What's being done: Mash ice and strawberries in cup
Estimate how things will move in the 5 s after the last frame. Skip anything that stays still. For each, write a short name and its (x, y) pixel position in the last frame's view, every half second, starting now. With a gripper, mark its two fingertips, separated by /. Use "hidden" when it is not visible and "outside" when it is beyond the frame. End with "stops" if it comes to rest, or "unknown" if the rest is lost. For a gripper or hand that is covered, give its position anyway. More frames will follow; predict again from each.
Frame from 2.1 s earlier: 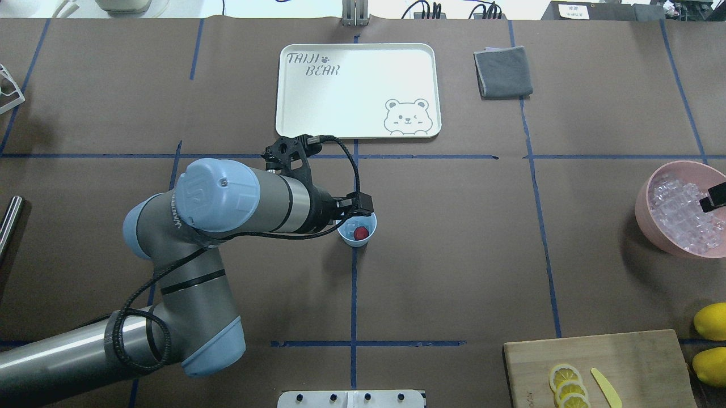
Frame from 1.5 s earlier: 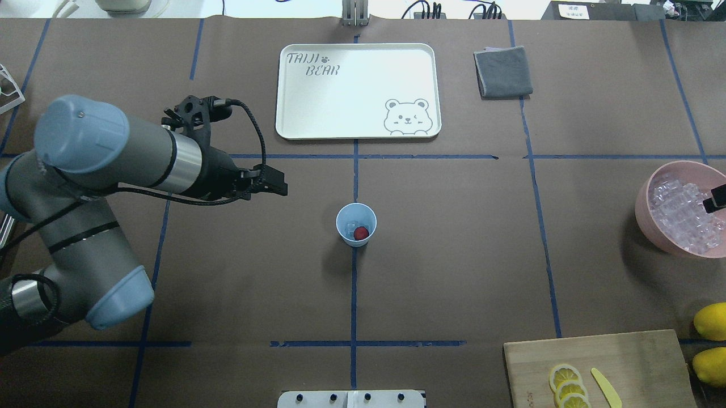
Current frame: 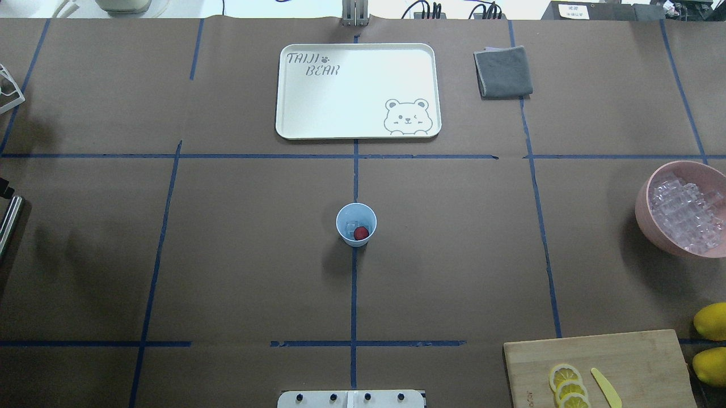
steel muddler with black tip: (6, 230) (6, 230) (6, 230) (6, 230) (6, 230) (6, 230) (13, 233) (44, 234) (112, 224) (212, 216) (319, 193)
robot's left gripper: outside/(12, 195) outside/(13, 197) outside/(21, 201) outside/(29, 209) (2, 211)/(33, 214) (5, 213)/(33, 215) (18, 214)/(30, 215) (54, 201)/(64, 203) (141, 185)/(149, 190) (271, 177)/(279, 187) (348, 161)/(357, 173)

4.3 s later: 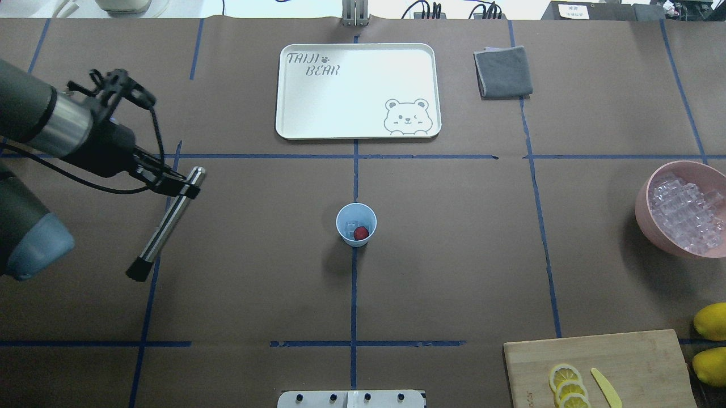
steel muddler with black tip: (167, 224) (295, 200) (345, 181) (366, 177) (367, 188) (366, 198) (366, 205) (366, 207) (365, 199) (342, 188) (306, 175)
robot's left gripper: (234, 186)/(241, 195) (323, 165)/(331, 177) (371, 153)/(380, 166) (369, 150)/(380, 163) (370, 160)/(380, 174) (370, 170)/(380, 183) (372, 181)/(381, 194) (373, 183)/(382, 196) (375, 172)/(385, 186) (356, 160)/(367, 174) (289, 142)/(300, 156)

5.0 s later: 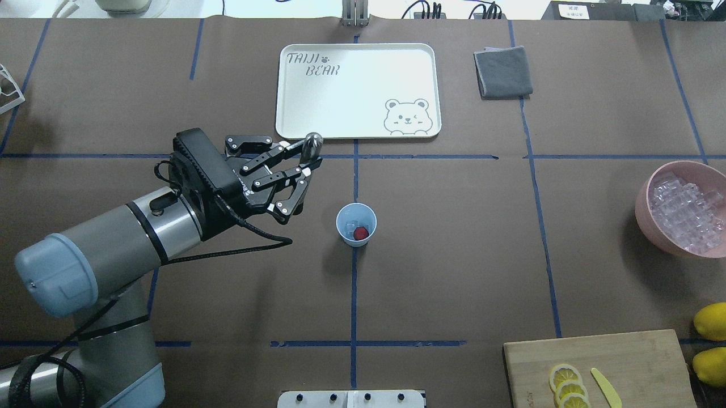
steel muddler with black tip: (304, 175) (176, 163) (98, 184) (27, 209) (1, 218) (1, 220) stops
robot's left gripper: (285, 143)/(296, 156) (179, 132)/(191, 144) (68, 150)/(80, 158) (13, 190)/(27, 195) (2, 202)/(17, 205) (2, 205)/(17, 207) outside/(13, 211) outside/(12, 212) outside/(12, 212) outside/(23, 211) outside/(20, 201)

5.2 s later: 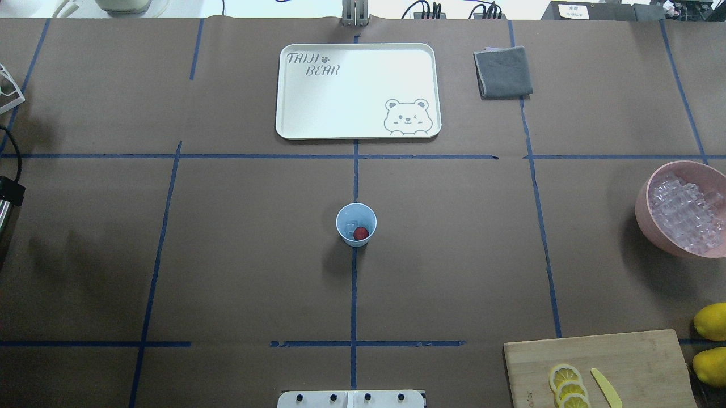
robot's left gripper: outside/(1, 196) outside outside outside outside outside outside outside outside outside outside

